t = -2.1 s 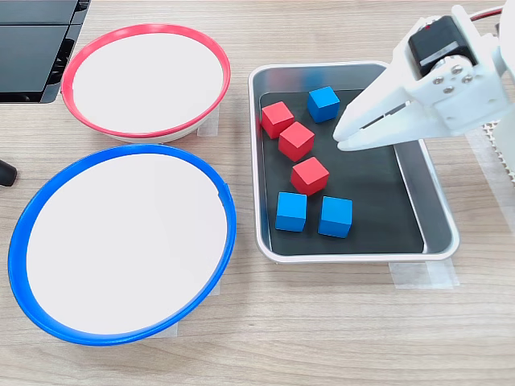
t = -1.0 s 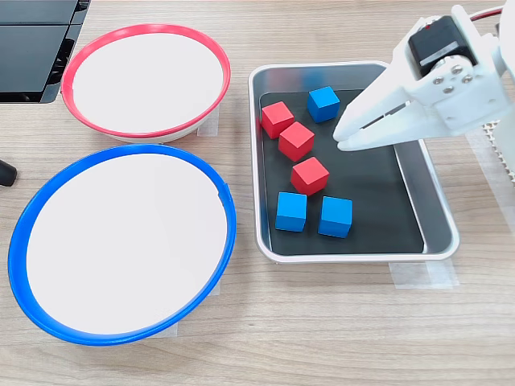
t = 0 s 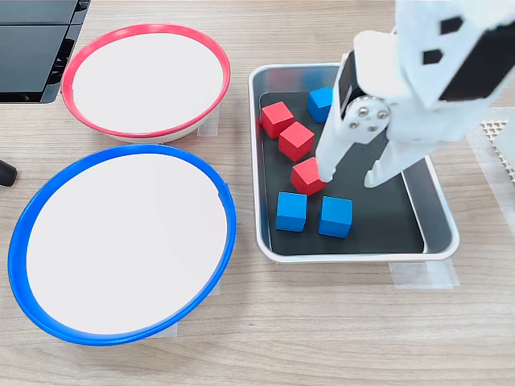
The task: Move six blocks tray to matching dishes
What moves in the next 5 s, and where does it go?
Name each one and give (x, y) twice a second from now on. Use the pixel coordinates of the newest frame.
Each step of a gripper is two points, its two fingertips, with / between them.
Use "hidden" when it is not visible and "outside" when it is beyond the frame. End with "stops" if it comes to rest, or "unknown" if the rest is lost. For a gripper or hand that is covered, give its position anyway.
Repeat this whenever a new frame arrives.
blue cube: (336, 217) (338, 219) (241, 200) (161, 197) (138, 215) (114, 233) (109, 236) (107, 235) (103, 234) stops
blue cube: (291, 211) (291, 211) (291, 211) (291, 211) (291, 211) (291, 211) (264, 178) (186, 179) (136, 259) stops
red cube: (310, 176) (310, 176) (310, 176) (310, 176) (310, 176) (310, 176) (310, 177) (310, 177) (310, 177) (311, 177) (325, 161)
gripper: (359, 187)/(330, 182) (347, 219)/(327, 217) (307, 153)/(289, 151) (166, 212)/(143, 209) (344, 173)/(323, 175) (318, 195)/(278, 192) (299, 226)/(285, 226) (158, 202)/(139, 199) (262, 160)/(260, 160) (329, 154)/(300, 167) (326, 177)/(314, 184)

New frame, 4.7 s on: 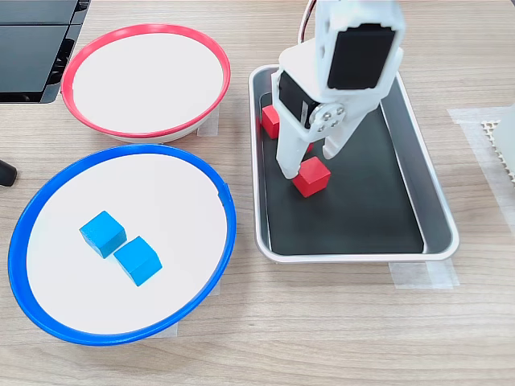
red cube: (311, 177) (335, 151) (221, 118) (155, 100) (162, 105) stops
red cube: (296, 142) (296, 142) (296, 142) (296, 142) (296, 142) (310, 134) (226, 96) (150, 84) (135, 95) stops
gripper: (323, 165)/(294, 178) (337, 159)/(327, 166) (169, 68)/(157, 68) (223, 41)/(222, 41) (300, 120)/(281, 138) (304, 143)/(298, 151) (194, 70)/(180, 69) (182, 51)/(130, 29) (311, 86)/(293, 76) (294, 113)/(273, 92) (288, 127)/(271, 107)

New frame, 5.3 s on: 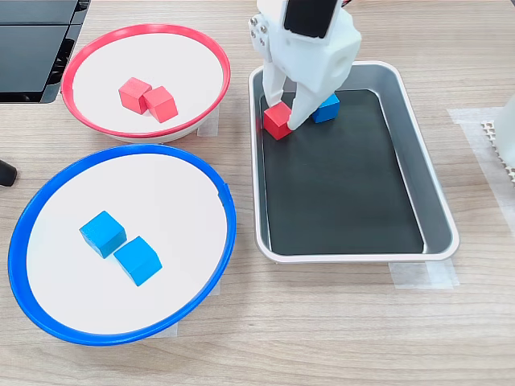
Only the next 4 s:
blue cube: (138, 261) (138, 261) (138, 261) (138, 261) (138, 261) (138, 261) (127, 268) (119, 273) (119, 273)
blue cube: (323, 105) (323, 105) (323, 105) (323, 105) (328, 102) (242, 134) (156, 204) (138, 236) (138, 236)
red cube: (162, 105) (164, 103) (175, 96) stops
red cube: (279, 121) (220, 60) (131, 112) stops
gripper: (285, 126)/(278, 118) (190, 42)/(180, 30) (194, 68)/(187, 63) (360, 74)/(328, 79) (343, 105)/(330, 110) (316, 108)/(305, 113) (154, 212)/(106, 215) (296, 45)/(296, 45) (346, 140)/(346, 140)

